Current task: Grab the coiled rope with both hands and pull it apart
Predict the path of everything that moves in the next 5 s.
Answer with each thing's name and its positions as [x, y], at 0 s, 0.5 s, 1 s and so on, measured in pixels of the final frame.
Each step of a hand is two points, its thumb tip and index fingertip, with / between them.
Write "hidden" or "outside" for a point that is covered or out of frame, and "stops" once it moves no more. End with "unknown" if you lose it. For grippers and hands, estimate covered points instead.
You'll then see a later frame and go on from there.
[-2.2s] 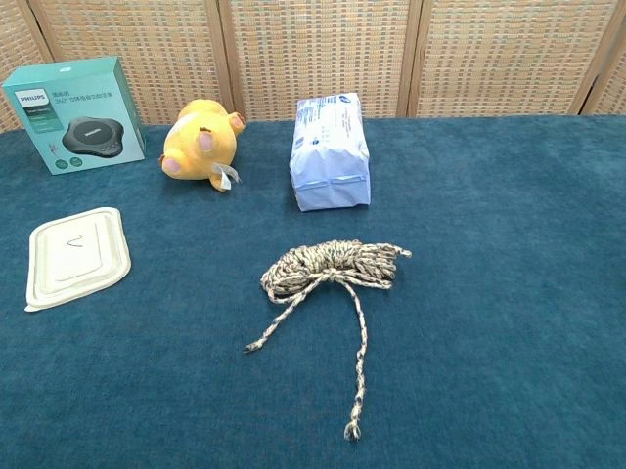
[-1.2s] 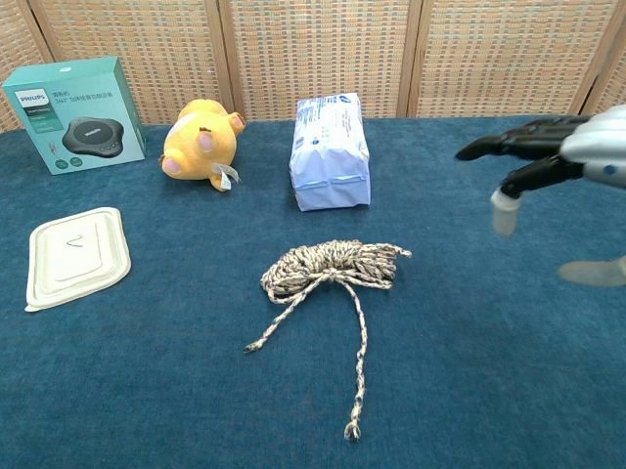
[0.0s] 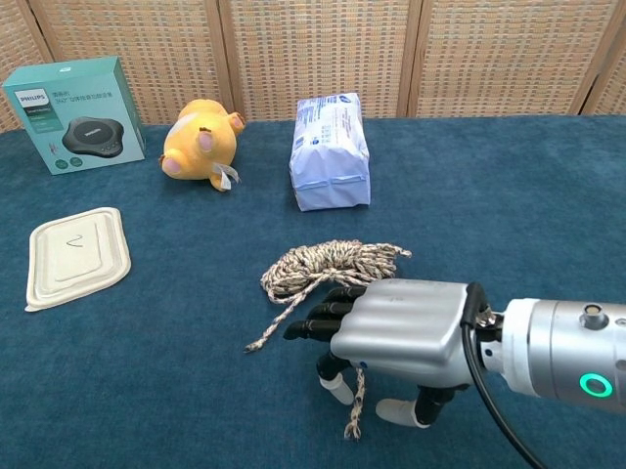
left robot hand: outside outside outside outside outside outside [114, 295]/[168, 223] [204, 319]/[238, 271] [241, 340]/[272, 294] [257, 350]/[284, 305] [248, 344]/[268, 301]
right robot hand: [379, 408]/[349, 401] [374, 415]/[343, 406] [374, 411]/[355, 404] [377, 402]/[368, 396] [402, 376]/[395, 369] [450, 342]/[442, 335] [471, 334]/[464, 327] [469, 334]/[462, 327] [470, 338]/[463, 330] [474, 339]/[468, 331] [475, 340]/[471, 332]

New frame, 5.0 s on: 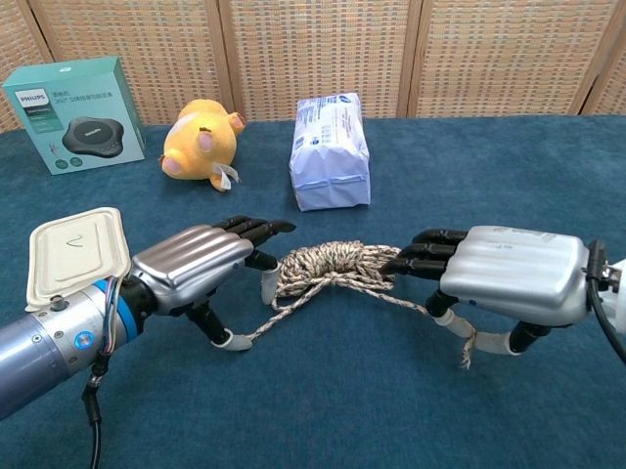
coiled speckled rope: [339, 272] [339, 272] [339, 272] [339, 272] [339, 272] [339, 272] [337, 270] [334, 265] [327, 263] [316, 270] [311, 274]
left robot hand: [248, 344]/[268, 301] [252, 344]/[268, 306] [252, 326]/[263, 304] [251, 320]/[261, 307] [254, 314]/[262, 309] [250, 305]/[258, 303] [221, 274]/[229, 273] [140, 224]/[148, 223] [71, 206]/[80, 204] [49, 215]/[69, 171] [30, 226]/[69, 118]
right robot hand: [475, 340]/[471, 332] [476, 341]/[471, 333] [475, 339]/[469, 331] [477, 340]/[471, 332] [478, 342]/[473, 334] [479, 340]/[473, 332] [490, 317]/[484, 310] [540, 263]/[534, 256] [602, 231]/[596, 223] [622, 229]/[590, 184] [624, 225]/[555, 122]

